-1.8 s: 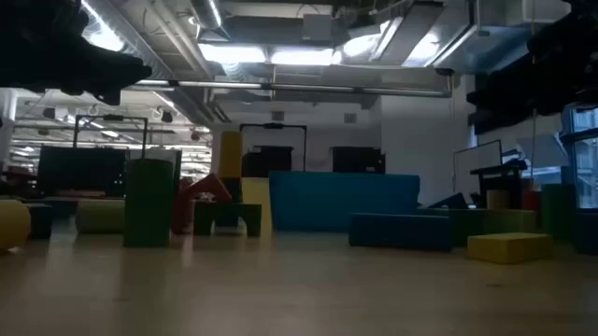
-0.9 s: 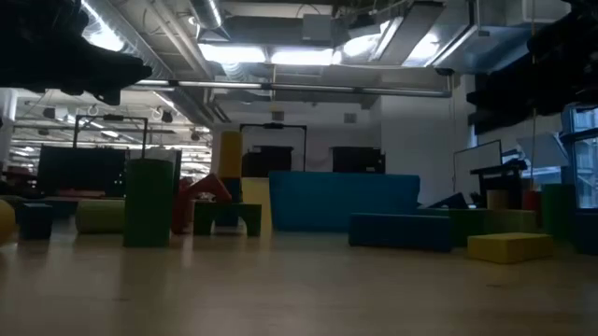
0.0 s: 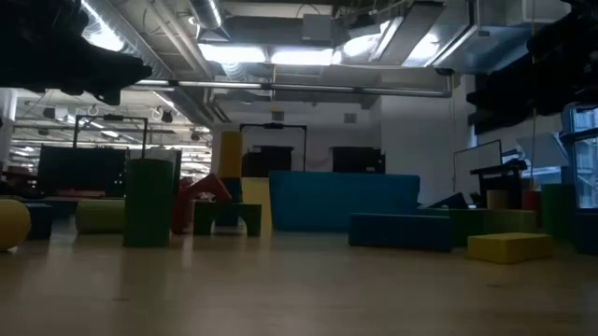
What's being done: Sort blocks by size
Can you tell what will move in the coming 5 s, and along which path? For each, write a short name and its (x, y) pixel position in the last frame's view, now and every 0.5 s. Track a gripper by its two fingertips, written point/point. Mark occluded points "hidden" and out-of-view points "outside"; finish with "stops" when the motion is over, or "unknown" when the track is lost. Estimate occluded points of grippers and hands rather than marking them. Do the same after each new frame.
yellow rectangular block: (231, 154) (231, 154) (231, 154) (231, 154) (231, 154) (231, 154) (231, 154) (231, 154) (231, 154) (237, 144) (253, 121)
robot's left gripper: (148, 72)/(141, 66) (151, 66)/(145, 61) (162, 59)/(160, 51) (172, 86)/(173, 80) (181, 103)/(183, 88) (189, 123)/(187, 109) (213, 131)/(210, 121) (224, 150)/(222, 143) (237, 164)/(238, 159) (237, 161)/(238, 157) (259, 127)/(264, 123)
robot's right gripper: (484, 84)/(467, 99) (478, 86)/(465, 100) (472, 53)/(462, 71) (472, 54)/(462, 72) stops

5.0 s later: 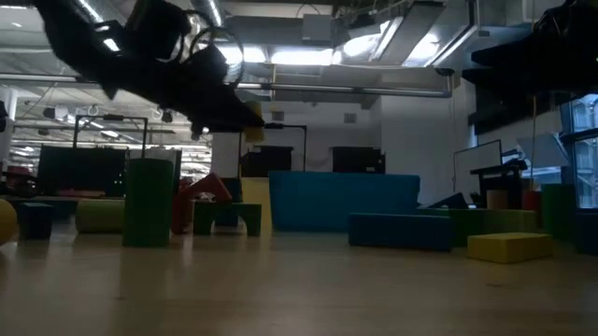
yellow rectangular block: (253, 121) (278, 133) (292, 160) hidden hidden hidden hidden hidden hidden hidden hidden
natural wood cylinder: (497, 210) (497, 210) (497, 210) (497, 210) (497, 210) (497, 210) (497, 210) hidden hidden hidden (436, 177)
robot's left gripper: (259, 127)/(264, 123) (282, 144)/(288, 143) (292, 155)/(301, 154) (292, 144)/(304, 142) (296, 142)/(306, 137) (288, 125)/(296, 118) (283, 129)/(290, 123) (282, 131)/(288, 125) (282, 132)/(288, 125) (282, 132)/(288, 126) (263, 117)/(268, 110)
robot's right gripper: (470, 58)/(462, 74) (469, 59)/(461, 76) (469, 67)/(461, 82) (465, 77)/(464, 89) (476, 91)/(483, 99) (475, 129)/(487, 131) (475, 176)/(489, 176) (481, 195)/(495, 194) (493, 205)/(506, 203) (482, 206)/(489, 206) (424, 167)/(432, 169)

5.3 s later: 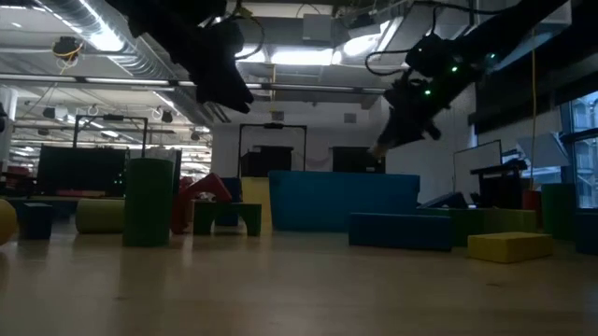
natural wood cylinder: (383, 146) (338, 160) (312, 159) hidden hidden hidden hidden hidden hidden hidden hidden
dark blue block: (228, 202) (228, 202) (228, 202) (228, 202) (228, 202) (229, 203) (232, 208) (232, 213) stops
robot's left gripper: (248, 111)/(251, 103) (244, 109)/(245, 100) (223, 121)/(223, 109) (221, 120)/(217, 109) (223, 161)/(217, 156) (231, 177)/(225, 175) (232, 188)/(226, 188) (241, 191)/(223, 194) (258, 199)/(240, 205) (258, 197)/(242, 201) (246, 191)/(224, 193)
robot's right gripper: (377, 143)/(383, 147) (330, 157)/(335, 163) (304, 142)/(312, 149) (306, 136)/(314, 143) (324, 121)/(330, 128) (329, 123)/(334, 131) stops

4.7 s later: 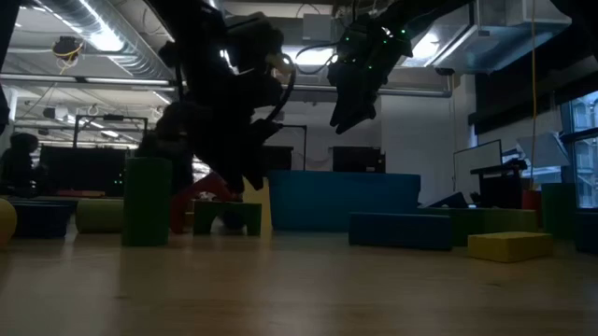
dark blue block: (232, 215) (229, 215) (227, 214) (253, 165) (280, 140) (295, 130) hidden hidden hidden hidden hidden
robot's left gripper: (256, 188)/(239, 191) (238, 198)/(215, 201) (230, 226)/(213, 228) (247, 178)/(237, 178) (297, 124)/(296, 126) (298, 153)/(298, 157) (294, 161)/(299, 166) (298, 160)/(304, 164) (306, 158)/(311, 163) (311, 136)/(317, 139) (309, 118)/(316, 119)
robot's right gripper: (332, 125)/(338, 133) (333, 126)/(338, 133) (345, 110)/(349, 119) (398, 61)/(399, 74) (424, 59)/(425, 73) (435, 116)/(435, 129) (445, 143)/(438, 149) (445, 164)/(434, 166) (444, 185)/(434, 184) (448, 192)/(437, 190) (452, 207)/(440, 204)

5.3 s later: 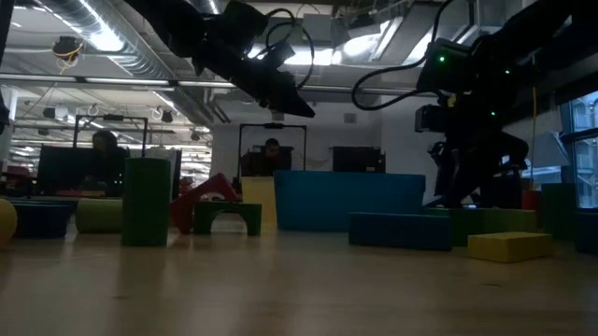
blue arch block: (447, 208) (446, 200) (390, 143) (355, 126) hidden hidden hidden hidden hidden hidden hidden
robot's left gripper: (307, 114)/(313, 114) (286, 104)/(290, 102) (236, 108)/(238, 104) (195, 127)/(199, 122) (183, 143)/(196, 134) (185, 172)/(199, 165) (180, 208)/(195, 206) (182, 220)/(190, 221) (186, 221)/(188, 221) (167, 206)/(171, 207) (186, 195)/(187, 197)
robot's right gripper: (448, 206)/(438, 204) (450, 193)/(443, 192) (399, 136)/(394, 134) (338, 137)/(336, 132) (330, 152)/(328, 140) (333, 131)/(330, 121) (348, 119)/(342, 110) (385, 93)/(379, 86) (428, 94)/(422, 93) (437, 110)/(430, 108) (435, 106)/(426, 108)

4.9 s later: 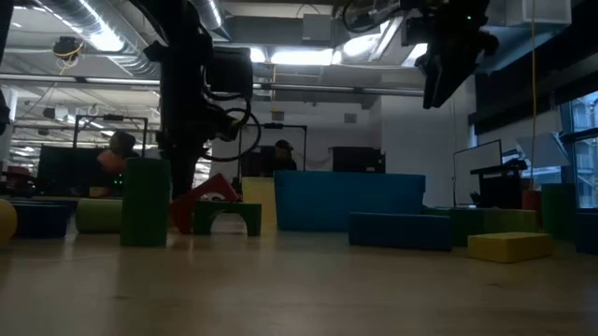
small natural wood block: hidden hidden hidden hidden hidden (243, 133) (272, 151) hidden hidden hidden hidden
robot's left gripper: (182, 196)/(184, 197) (206, 194)/(206, 196) (207, 204)/(206, 207) (203, 209)/(203, 210) (212, 196)/(212, 197) (243, 131)/(243, 131) (280, 143)/(281, 143) (278, 153)/(282, 153) (277, 154)/(281, 154) stops
robot's right gripper: (434, 107)/(426, 108) (434, 106)/(426, 108) (434, 106)/(427, 108) (434, 106)/(427, 108) (434, 106)/(427, 108) (433, 107)/(430, 109) (413, 126)/(412, 124) (406, 148)/(407, 148) (406, 194)/(409, 192) (403, 203)/(406, 200) (403, 218)/(405, 214)

